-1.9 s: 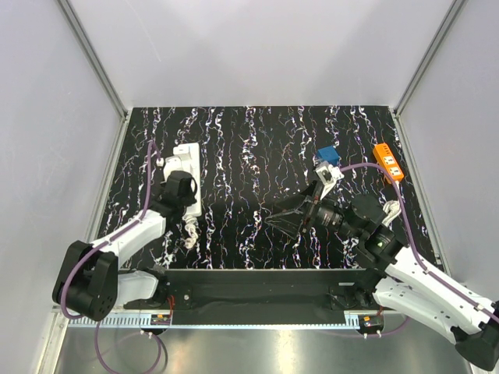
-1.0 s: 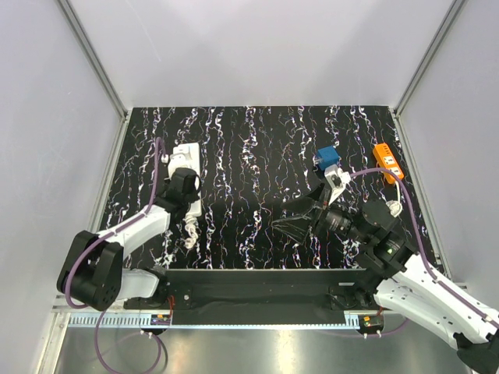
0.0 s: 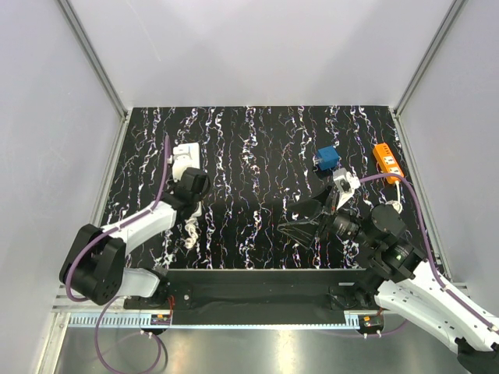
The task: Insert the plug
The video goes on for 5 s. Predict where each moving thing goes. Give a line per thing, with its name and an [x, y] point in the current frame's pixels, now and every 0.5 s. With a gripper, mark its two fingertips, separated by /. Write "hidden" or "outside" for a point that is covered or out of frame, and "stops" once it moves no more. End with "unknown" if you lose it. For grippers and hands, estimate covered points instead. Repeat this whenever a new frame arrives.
white power strip: [189, 180] [189, 180] [189, 182] [191, 186] [194, 192] stops
robot's left gripper: [184, 193]/[190, 191] [181, 192]/[188, 190] [181, 192]/[188, 190] [184, 196]/[191, 195] [192, 205]/[199, 204] [186, 217]/[193, 216] [189, 211]/[195, 210] [188, 209]/[195, 207] [189, 203]/[196, 201] [190, 207]/[197, 204] [194, 207]/[200, 204]
robot's right gripper: [278, 225]/[286, 207] [280, 226]/[287, 207] [281, 227]/[289, 208] [283, 229]/[291, 209] [265, 212]/[281, 208] [254, 211]/[267, 210] stops

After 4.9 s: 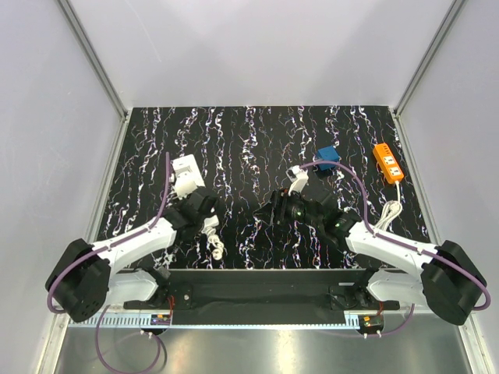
blue cube plug adapter: [327, 157] [327, 157] [327, 157] [327, 157] [327, 157] [327, 157] [327, 157] [327, 157] [327, 157] [313, 173] [292, 199]
white power strip: [196, 192] [196, 190] [203, 182] [207, 180] [211, 176] stops
robot's left gripper: [194, 206]/[200, 204] [197, 204]/[203, 202] [203, 200]/[209, 197] [207, 196]/[213, 194] [211, 192]/[217, 191] [201, 194]/[227, 195] [207, 160]/[236, 164] [225, 177]/[250, 187] [224, 179]/[248, 190] [222, 176]/[245, 188] [248, 177]/[265, 197]
robot's right gripper: [254, 213]/[266, 211] [255, 214]/[267, 211] [258, 213]/[269, 209] [263, 214]/[275, 210] [265, 218]/[278, 213] [266, 215]/[280, 211] [313, 185]/[330, 193] [362, 178]/[379, 193] [334, 141]/[351, 147] [312, 160]/[317, 162] [301, 176]/[315, 182]

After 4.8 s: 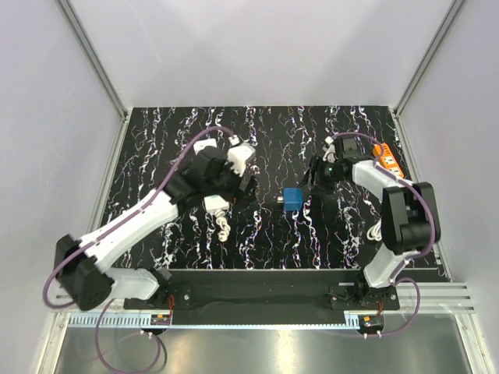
blue cube plug adapter: [292, 199] [292, 199] [292, 199] [292, 201] [289, 201] [276, 188] [272, 185] [287, 198] [297, 192] [298, 190] [298, 177]
robot's left gripper: [234, 181]/[255, 197] [278, 188]/[282, 211] [297, 193]/[296, 215] [295, 187]/[295, 209] [287, 192]/[288, 207] [260, 174]/[263, 181] [272, 187]/[266, 182] [290, 198]/[283, 196] [299, 193]/[293, 190] [301, 195]/[295, 190] [295, 167]/[287, 160]
robot's right gripper: [298, 187]/[309, 191] [322, 163]/[340, 171] [338, 154]/[356, 164] [338, 150]/[356, 159] [338, 145]/[356, 154] [299, 151]/[312, 128] [312, 216]/[307, 177] [305, 206]/[297, 173] [299, 214]/[289, 182] [296, 208]/[288, 185] [291, 191]/[292, 170]

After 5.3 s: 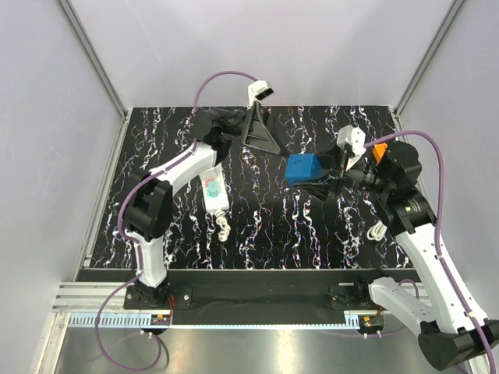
blue cube plug adapter: [302, 170] [344, 154] [395, 148] [397, 154] [395, 159] [395, 163] stops
robot's left gripper: [289, 153]/[280, 149] [239, 127]/[261, 131] [201, 167]/[229, 173] [199, 173]/[227, 178] [198, 175]/[226, 180] [198, 174]/[226, 180] [197, 173]/[225, 179] stops
robot's right gripper: [295, 183]/[300, 163] [328, 141]/[347, 144] [397, 140]/[409, 155] [391, 156]/[398, 169] [394, 155]/[400, 168] [394, 159]/[399, 173] [395, 159]/[400, 173] [395, 161]/[401, 174] [395, 163]/[401, 176] [394, 166]/[399, 179] [396, 151]/[404, 170]

